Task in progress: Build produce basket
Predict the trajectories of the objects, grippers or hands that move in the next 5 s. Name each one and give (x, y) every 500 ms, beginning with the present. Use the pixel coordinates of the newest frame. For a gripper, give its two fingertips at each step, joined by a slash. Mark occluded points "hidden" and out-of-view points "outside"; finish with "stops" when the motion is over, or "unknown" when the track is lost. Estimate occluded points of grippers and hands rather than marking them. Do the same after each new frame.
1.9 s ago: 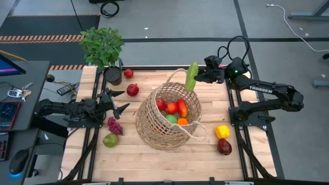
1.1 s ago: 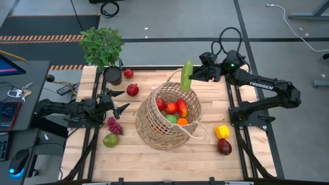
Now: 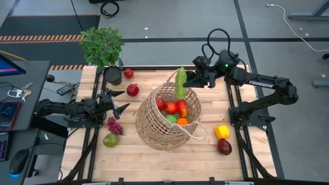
green cucumber: (181, 84) (179, 83) (179, 83) (178, 81) (187, 58) (202, 23) (190, 42) (173, 75) (171, 94) (177, 103) (183, 112)
robot's right gripper: (183, 85)/(179, 84) (180, 86)/(179, 83) (180, 87)/(178, 82) (179, 88)/(177, 81) (184, 58)/(181, 54) (205, 21)/(199, 24) (190, 45)/(186, 43) (173, 78)/(174, 73) (172, 104)/(171, 98) (178, 111)/(177, 106) (186, 117)/(185, 112)

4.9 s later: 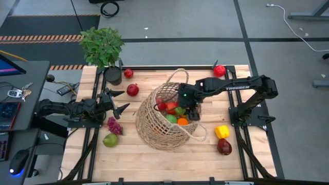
green cucumber: (181, 110) (187, 119) (189, 121) stops
robot's right gripper: (185, 115)/(184, 110) (191, 124)/(188, 118) (189, 123)/(183, 114) (178, 103)/(176, 91) (200, 107)/(202, 98) (214, 109)/(216, 101) (224, 137)/(221, 127) (224, 143)/(224, 134) (224, 135)/(228, 125) (222, 134)/(229, 125) (219, 136)/(227, 128)

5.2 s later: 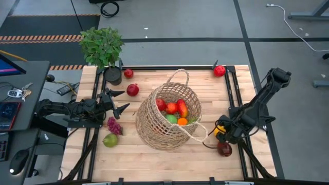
yellow bell pepper: (221, 132) (219, 133) (217, 130) (213, 121) (209, 116) (196, 110) (183, 102) (180, 95) (178, 89) (173, 88) (170, 93)
robot's right gripper: (217, 138)/(225, 130) (217, 138)/(223, 131) (215, 133)/(221, 126) (210, 123)/(214, 113) (208, 125)/(206, 112) (202, 123)/(195, 112) (183, 103)/(174, 98) (186, 85)/(173, 83) (181, 85)/(170, 85) (172, 86)/(165, 84) (170, 103)/(168, 91)

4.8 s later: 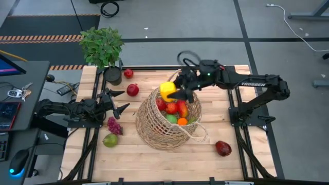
yellow bell pepper: (169, 91) (171, 94) (172, 98) (172, 102) (166, 105) (163, 105) (163, 109) (163, 109) (163, 110) (162, 111) (159, 113)
robot's right gripper: (168, 96)/(165, 89) (170, 102)/(169, 88) (174, 102)/(173, 89) (172, 107)/(170, 95) (166, 112)/(166, 101) (159, 110)/(162, 98) (162, 117)/(164, 106) (161, 121)/(161, 111) (159, 119)/(160, 109) (160, 119)/(162, 108) (162, 120)/(163, 110)

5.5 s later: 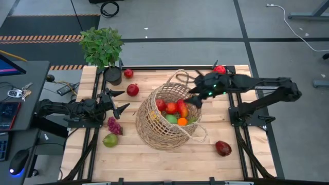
robot's right gripper: (183, 102)/(188, 94) (201, 83)/(211, 79) (207, 73)/(218, 72) (206, 72)/(217, 70) (210, 67)/(221, 67) (210, 64)/(221, 66) (215, 69)/(225, 73) (216, 70)/(223, 77) (217, 71)/(224, 77) (208, 76)/(217, 81) (206, 92)/(215, 92)

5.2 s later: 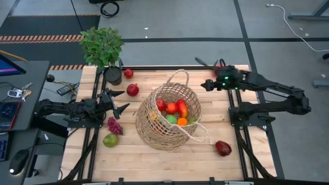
dark red mango: (223, 149) (223, 149) (223, 149) (223, 149) (223, 148) (223, 148) (223, 148) (219, 163) (226, 159) (221, 149) (213, 139)
robot's right gripper: (201, 86)/(209, 85) (206, 106)/(207, 105) (222, 150)/(224, 140) (227, 147)/(231, 136) (223, 151)/(228, 139) (221, 153)/(227, 142) (221, 155)/(226, 144) (217, 169)/(215, 156) (236, 167)/(218, 157) (233, 167)/(216, 155) (218, 151)/(205, 140)

